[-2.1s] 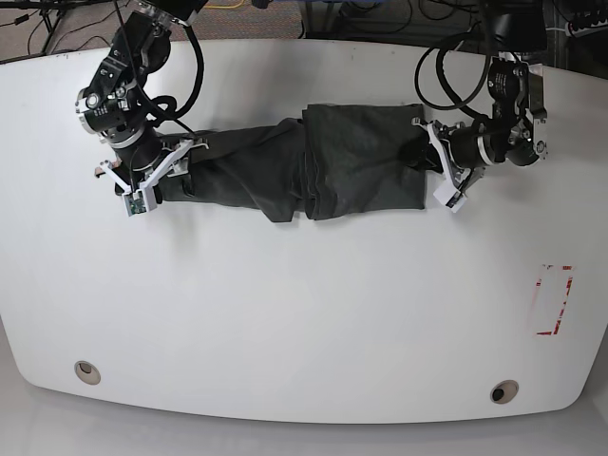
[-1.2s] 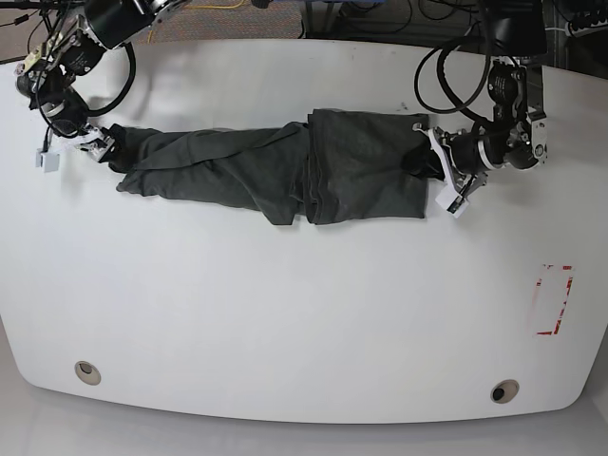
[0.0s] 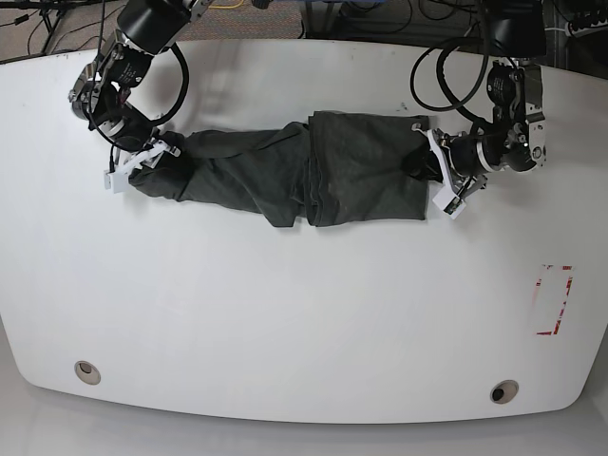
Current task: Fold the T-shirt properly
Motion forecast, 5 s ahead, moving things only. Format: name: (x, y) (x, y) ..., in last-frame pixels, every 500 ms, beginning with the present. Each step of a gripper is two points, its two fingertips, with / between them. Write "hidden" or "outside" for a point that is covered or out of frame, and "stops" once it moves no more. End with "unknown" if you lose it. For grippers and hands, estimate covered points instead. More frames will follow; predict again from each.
dark grey T-shirt: (297, 169) (287, 183) (295, 197) (310, 201) (322, 200) (335, 201) (339, 200) stops
robot's left gripper: (412, 173)/(407, 170) (398, 187)/(394, 183) (378, 196)/(373, 192) (360, 193)/(355, 190) (362, 196)/(350, 186) (401, 216)/(377, 200) (506, 262)/(480, 251) outside outside/(589, 206) (477, 232)/(450, 213) (408, 207)/(391, 193)
robot's right gripper: (185, 178)/(181, 177) (177, 197)/(174, 197) (240, 223)/(236, 225) (316, 227)/(308, 233) (336, 208)/(300, 232) (338, 214)/(300, 240) (337, 215)/(299, 241) (354, 220)/(318, 250) (394, 220)/(362, 253) (319, 253)/(311, 259) (295, 260)/(291, 262)

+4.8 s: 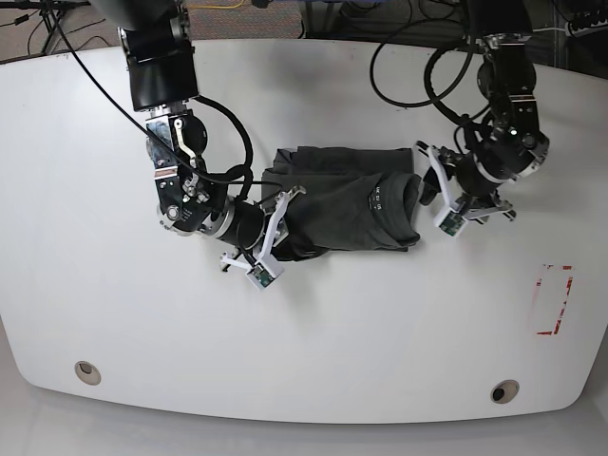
robot's left gripper: (433, 216)/(416, 203) (406, 196)/(391, 183) (413, 235)/(398, 222) (400, 288)/(385, 273) (407, 240)/(392, 224) (394, 186)/(379, 172) (385, 200)/(371, 188) (403, 218)/(388, 205) (410, 258)/(394, 243) (345, 268)/(318, 250) (334, 223)/(309, 209)
robot's right gripper: (307, 256)/(303, 259) (274, 255)/(271, 257) (266, 209)/(263, 211) (267, 186)/(263, 189) (288, 247)/(284, 249) (291, 252)/(288, 253) (287, 205)/(283, 206) (287, 189)/(283, 190) (272, 218)/(268, 220) (203, 239)/(198, 241) (181, 240)/(177, 241)

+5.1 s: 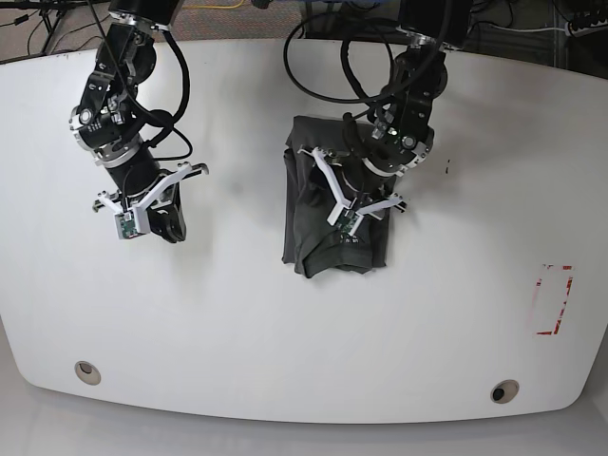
dark grey T-shirt: (337, 196) (370, 201) (402, 206) (489, 195) (550, 181) (576, 171) (584, 167) stops
robot's left gripper: (342, 219)/(317, 206) (366, 220)/(343, 209) (424, 222)/(404, 206) (508, 211)/(488, 196) (571, 191)/(551, 179) (598, 186)/(578, 173) (598, 212)/(578, 197) (545, 237)/(521, 222) (502, 171)/(478, 162) (472, 56)/(451, 48) outside
robot's right gripper: (180, 240)/(175, 241) (180, 238)/(175, 239) (187, 235)/(183, 236) (186, 231)/(182, 233) (186, 226)/(182, 227) (187, 221)/(183, 222) (201, 223)/(196, 224) (191, 228)/(186, 230) (182, 157)/(178, 159) (191, 78)/(187, 79) (220, 5)/(215, 5)

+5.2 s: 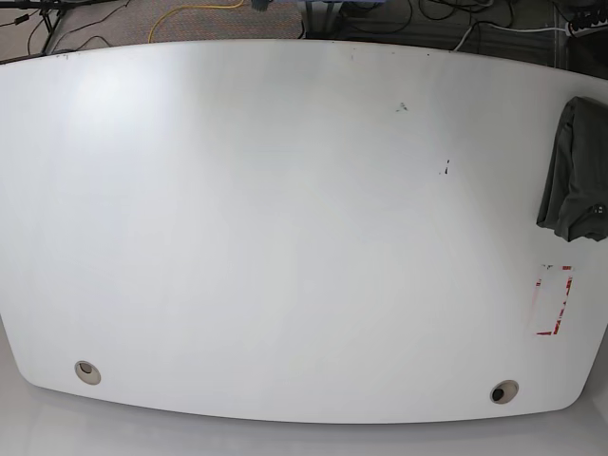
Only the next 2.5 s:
robot's left gripper: outside outside outside (434, 1)/outside (427, 5)/(410, 3) (429, 6)/(413, 4)
robot's right gripper: outside outside outside outside (250, 2)/(247, 2) (251, 1)/(248, 1)

